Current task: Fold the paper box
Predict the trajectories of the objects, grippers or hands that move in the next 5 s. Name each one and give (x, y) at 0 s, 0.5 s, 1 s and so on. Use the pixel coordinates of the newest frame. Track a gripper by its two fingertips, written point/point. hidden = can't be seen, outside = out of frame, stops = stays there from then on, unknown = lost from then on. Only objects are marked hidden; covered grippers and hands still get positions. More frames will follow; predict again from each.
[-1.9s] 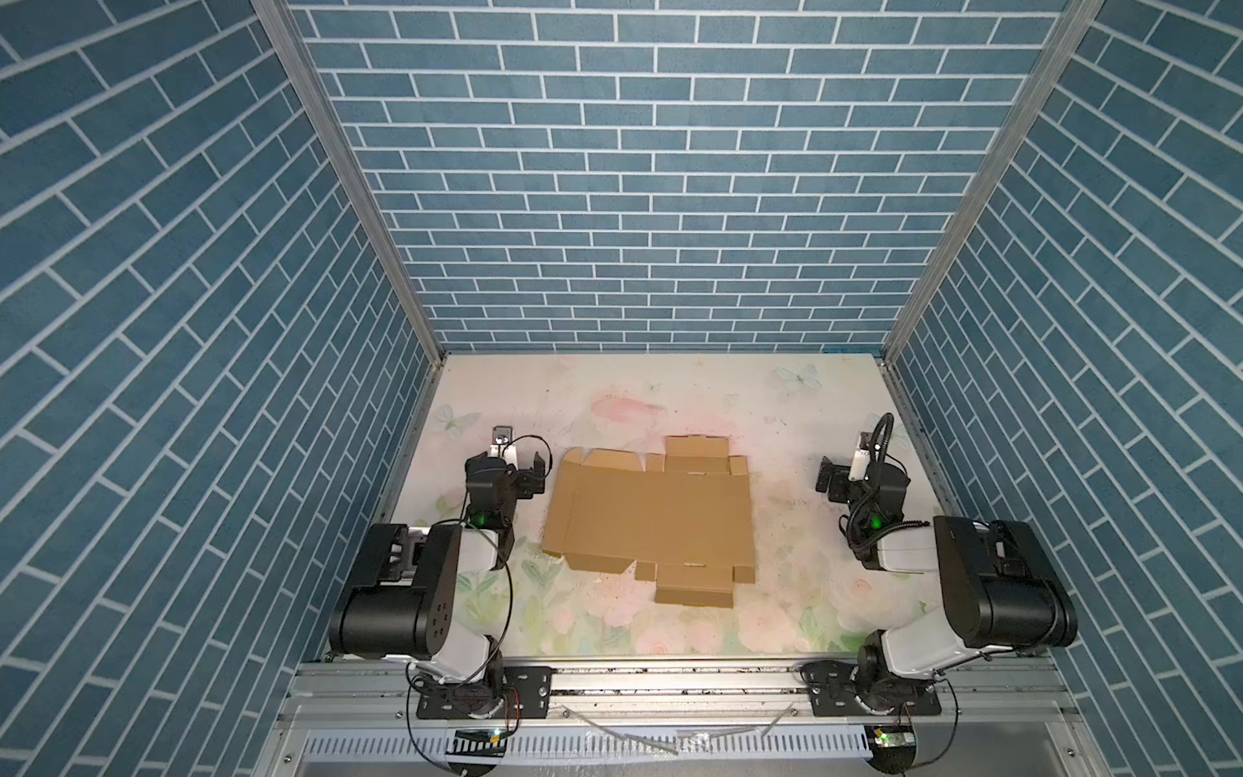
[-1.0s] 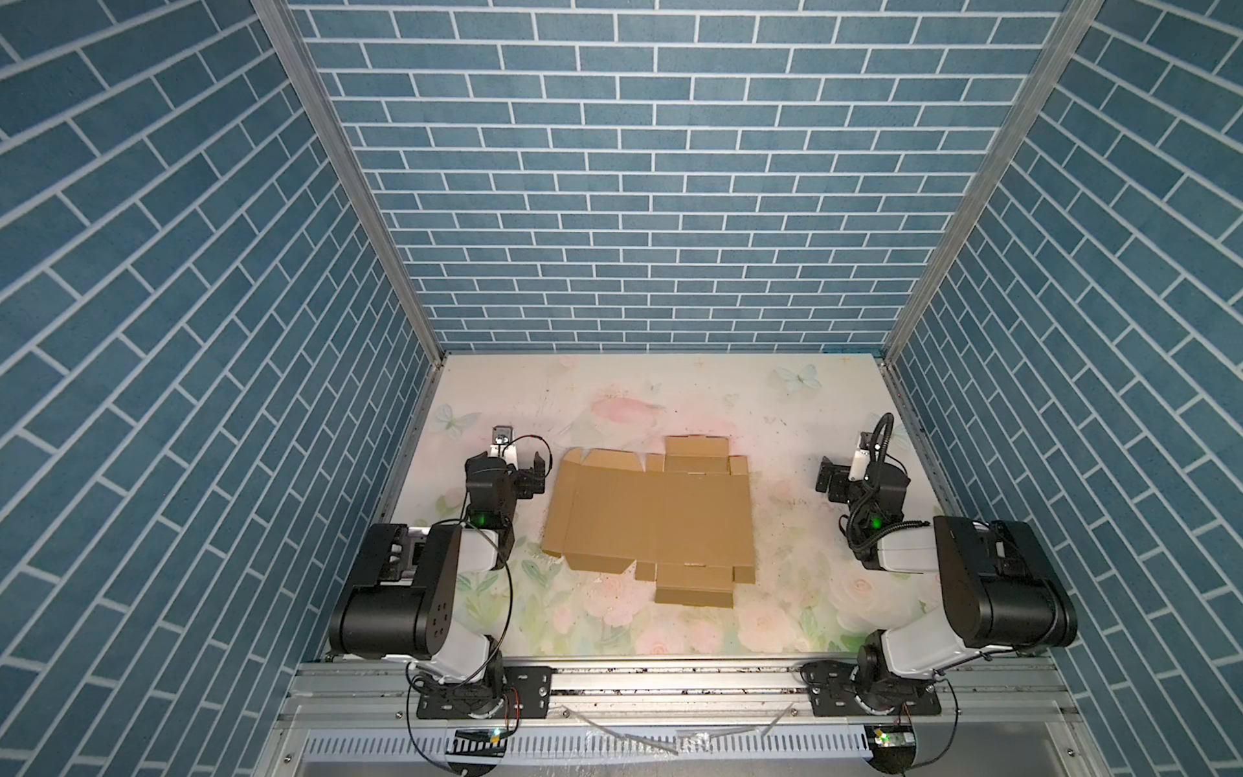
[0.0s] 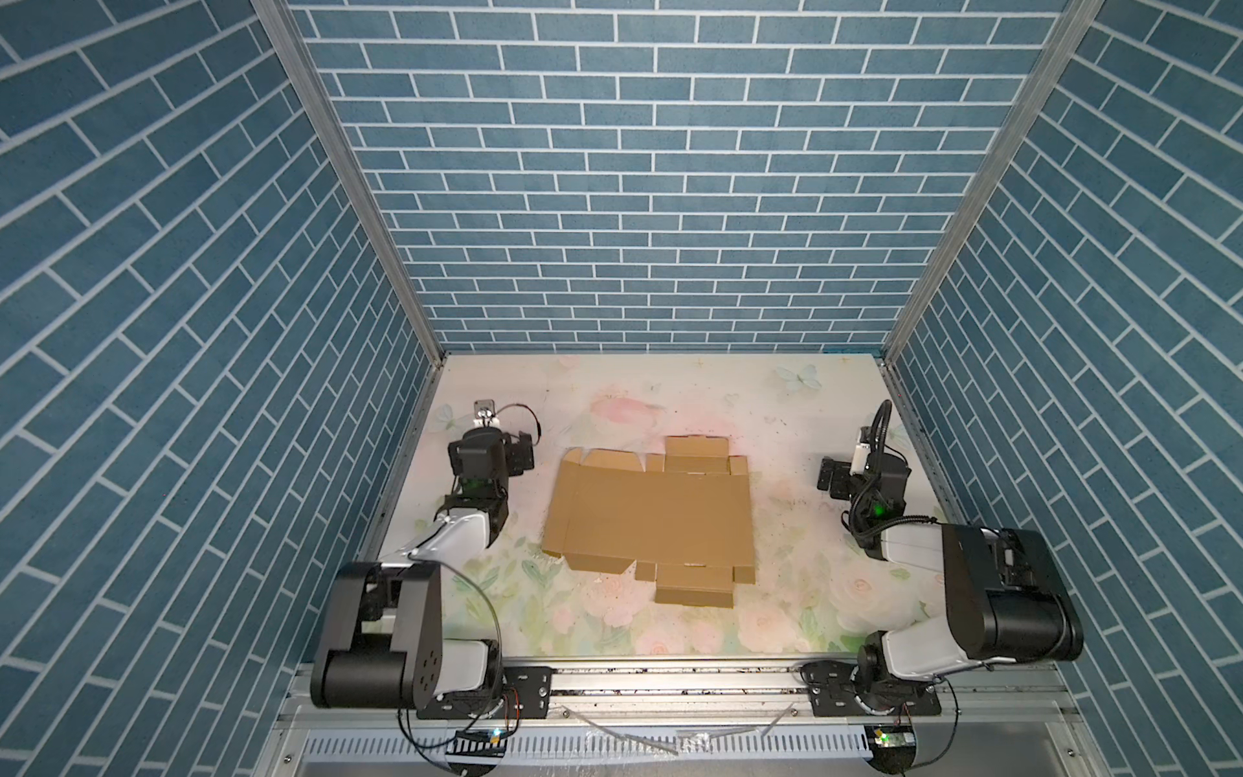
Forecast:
brown cardboard box: (653, 517) (653, 517) (653, 517) (653, 517) (653, 517) (655, 517) (663, 519) (669, 519) (674, 519) (666, 503) (665, 485)
robot's left gripper: (470, 441)/(520, 436) (477, 453)/(523, 435) (499, 481)/(544, 464) (529, 495)/(567, 482) (546, 499)/(574, 489) (557, 495)/(579, 486) (566, 496)/(580, 490) (572, 494)/(588, 487) (579, 499)/(584, 497) (573, 493)/(573, 493) (570, 494)/(571, 494)
robot's right gripper: (827, 459)/(875, 465) (831, 430)/(878, 446) (772, 450)/(800, 455) (749, 461)/(774, 462) (740, 465)/(764, 467) (739, 465)/(762, 467) (737, 466)/(759, 467) (736, 471)/(755, 473) (735, 477)/(753, 479) (735, 477)/(753, 479) (748, 473)/(771, 477)

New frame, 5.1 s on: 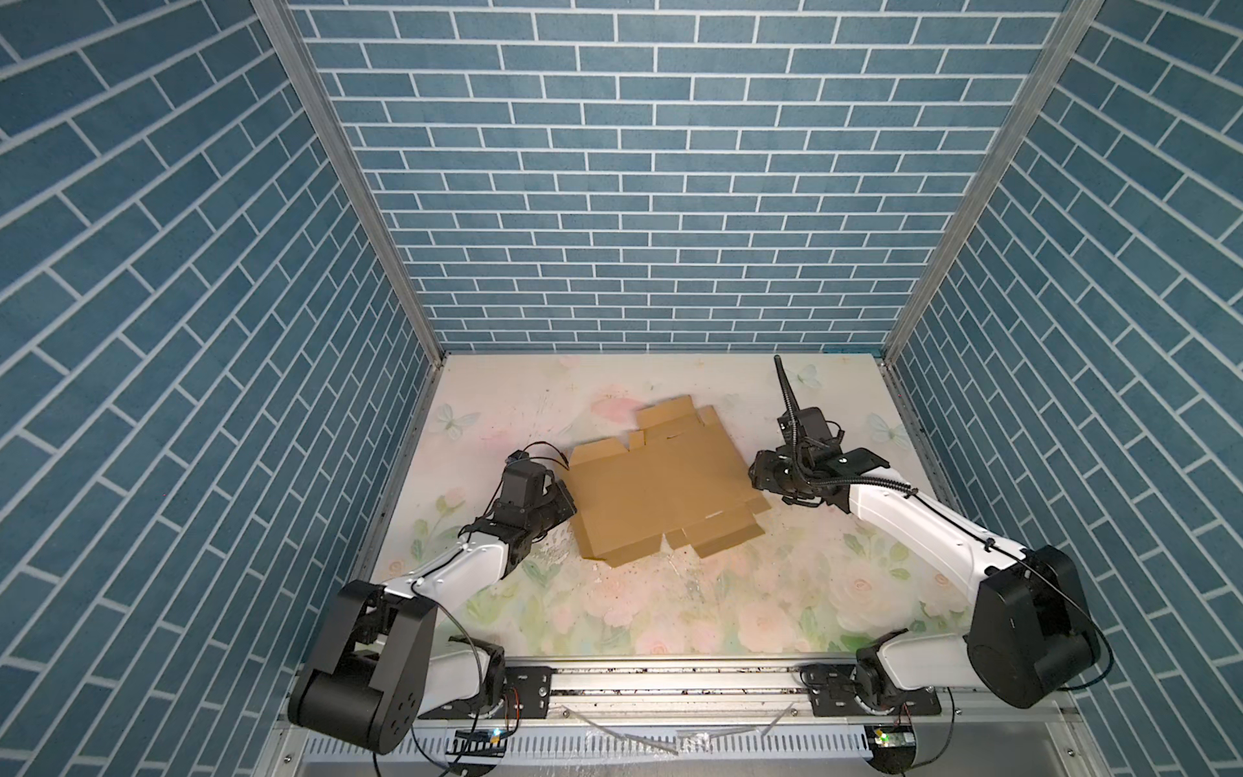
brown cardboard box: (664, 482) (649, 476) (651, 480) (651, 480) (652, 481) (660, 490) (672, 488) (676, 511) stops
robot's left gripper: (568, 497)/(569, 496) (565, 510)/(565, 509) (571, 517)/(571, 517) (573, 518)/(574, 517) (572, 522)/(581, 514) (551, 528)/(579, 505) (547, 503)/(586, 482) (588, 458)/(622, 450) (594, 471)/(617, 466) (600, 463)/(613, 461) (604, 460)/(605, 460)
robot's right gripper: (750, 472)/(775, 478) (749, 480)/(772, 493) (739, 481)/(756, 496) (729, 489)/(742, 502) (735, 497)/(738, 500) (741, 491)/(741, 492) (756, 467)/(757, 467) (749, 462)/(750, 463) stops

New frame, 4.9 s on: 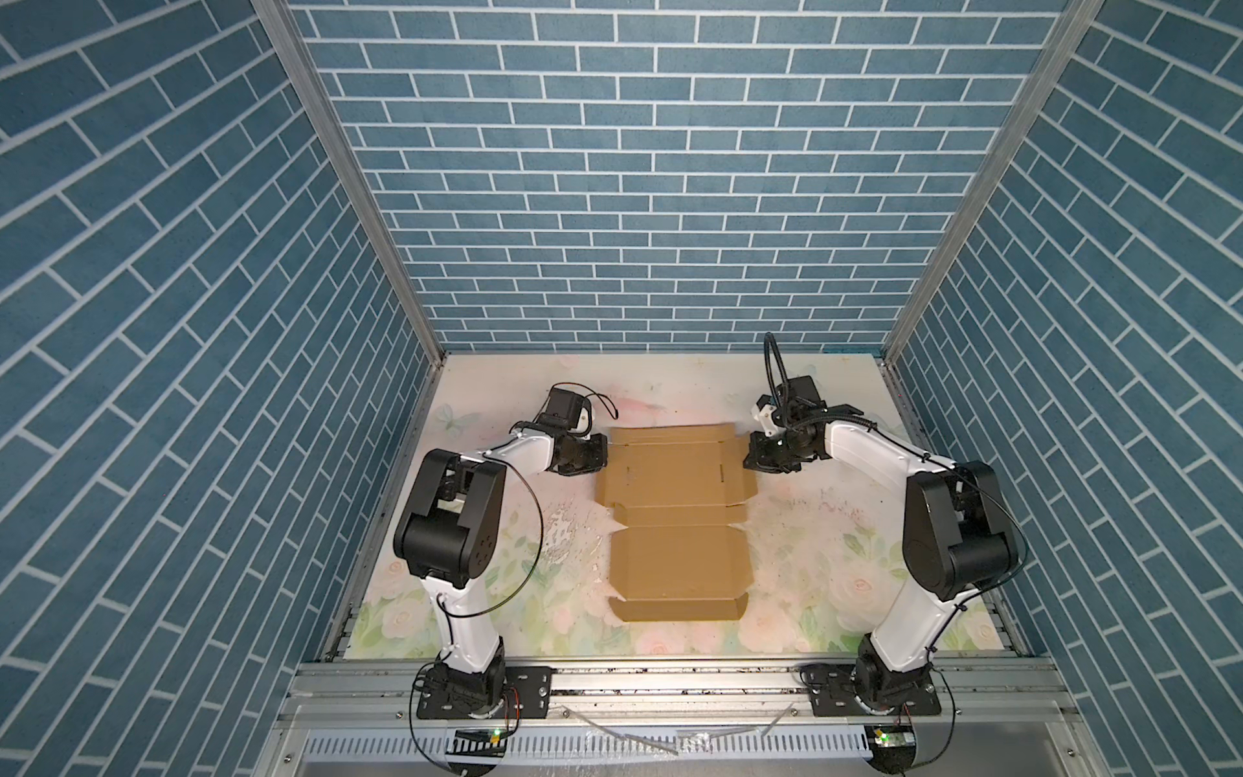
brown cardboard box: (678, 519) (674, 513) (670, 506) (663, 490) (666, 490) stops
robot's left gripper: (605, 461)/(606, 461) (600, 465)/(601, 465) (587, 460)/(588, 460) (576, 457)/(577, 456) (577, 466)/(578, 466) (585, 466)/(586, 466) stops
robot's right gripper: (744, 465)/(745, 465) (739, 459)/(751, 461) (750, 440)/(765, 444) (748, 419)/(766, 429) (706, 402)/(724, 423) (691, 397)/(706, 426) (677, 389)/(691, 418) (671, 396)/(685, 424) (668, 402)/(681, 427) (668, 403)/(675, 418) (664, 406)/(668, 416)

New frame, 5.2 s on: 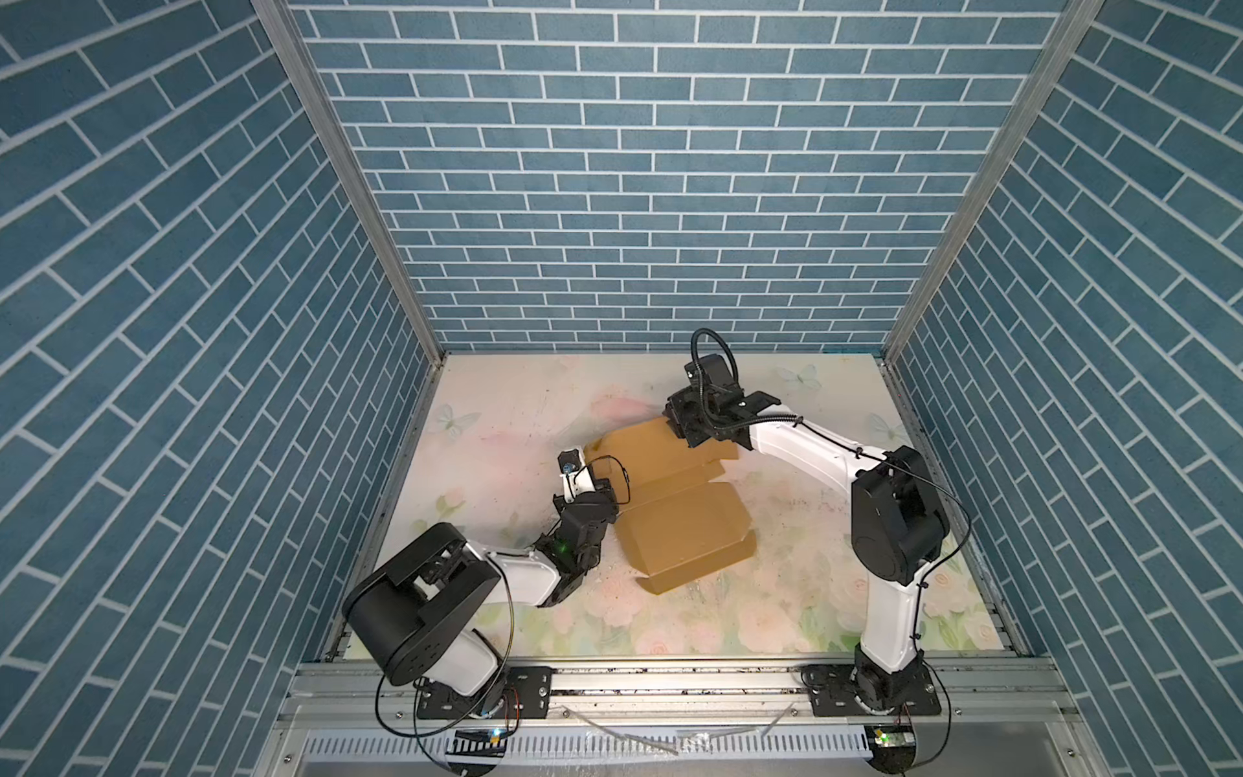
brown cardboard box: (670, 497) (672, 499) (678, 497) (668, 482) (676, 490) (682, 497) (682, 495) (685, 488) (691, 488) (700, 488) (711, 488)
robot's left gripper: (589, 466)/(590, 466) (591, 465)/(592, 465) (588, 466)/(593, 465) (568, 471)/(584, 468) (539, 487)/(564, 482) (549, 506)/(569, 503) (573, 493)/(588, 492) (580, 487)/(594, 486) (593, 491)/(607, 491) (607, 494)/(623, 494) (618, 497)/(634, 497)

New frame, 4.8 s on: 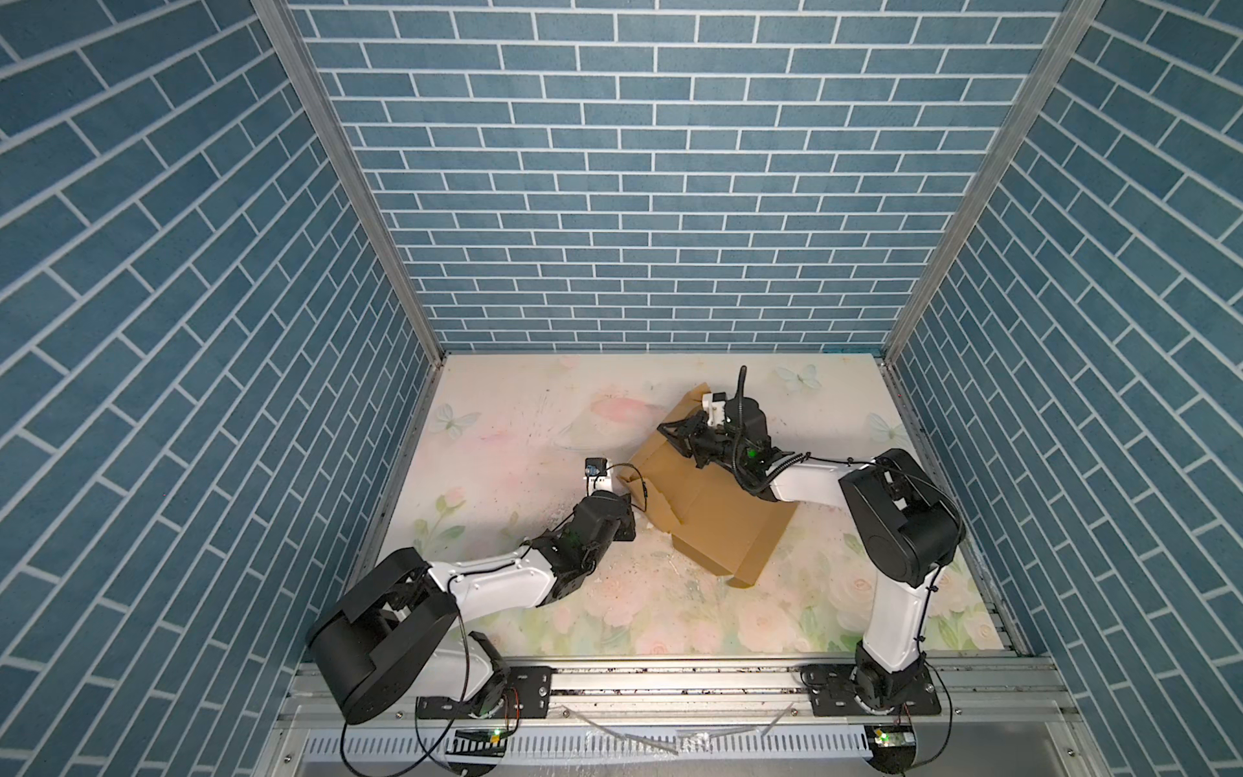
brown cardboard box: (711, 490) (711, 484) (721, 494) (727, 497) (734, 495) (738, 493) (740, 494) (740, 502) (742, 506) (740, 512) (736, 516)
robot's left gripper: (615, 497)/(630, 497) (622, 498)/(639, 499) (628, 502)/(645, 502) (638, 508)/(657, 509) (656, 507)/(674, 509) (665, 502)/(683, 505) (662, 499)/(682, 500) (657, 501)/(679, 501) (660, 504)/(675, 503) (658, 502)/(665, 501) (652, 491)/(657, 491)
robot's right gripper: (658, 428)/(658, 429) (663, 424)/(663, 425) (678, 432)/(678, 433) (687, 435)/(687, 435) (690, 433)/(690, 433) (694, 431)/(694, 432) (697, 432)/(697, 433) (709, 443)/(709, 443) (714, 446)/(714, 446) stops

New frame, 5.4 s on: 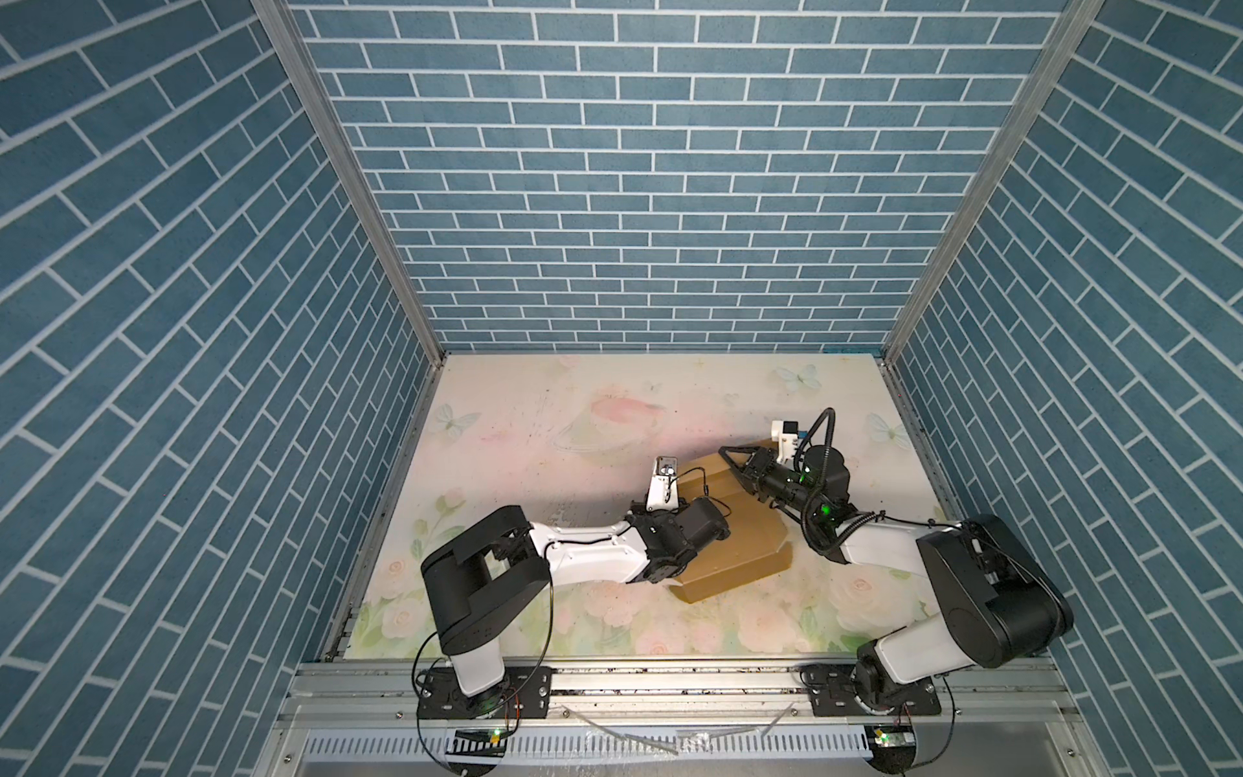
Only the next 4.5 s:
robot's left gripper: (650, 491)/(653, 491) (655, 487)/(658, 487) (657, 487)/(663, 487) (655, 484)/(670, 486) (656, 485)/(676, 489) (648, 488)/(676, 493) (642, 496)/(670, 501) (657, 491)/(680, 495) (668, 480)/(684, 483) (674, 475)/(681, 476)
robot's right gripper: (722, 449)/(724, 455) (731, 448)/(734, 454) (734, 447)/(734, 449) (739, 444)/(739, 444) stops

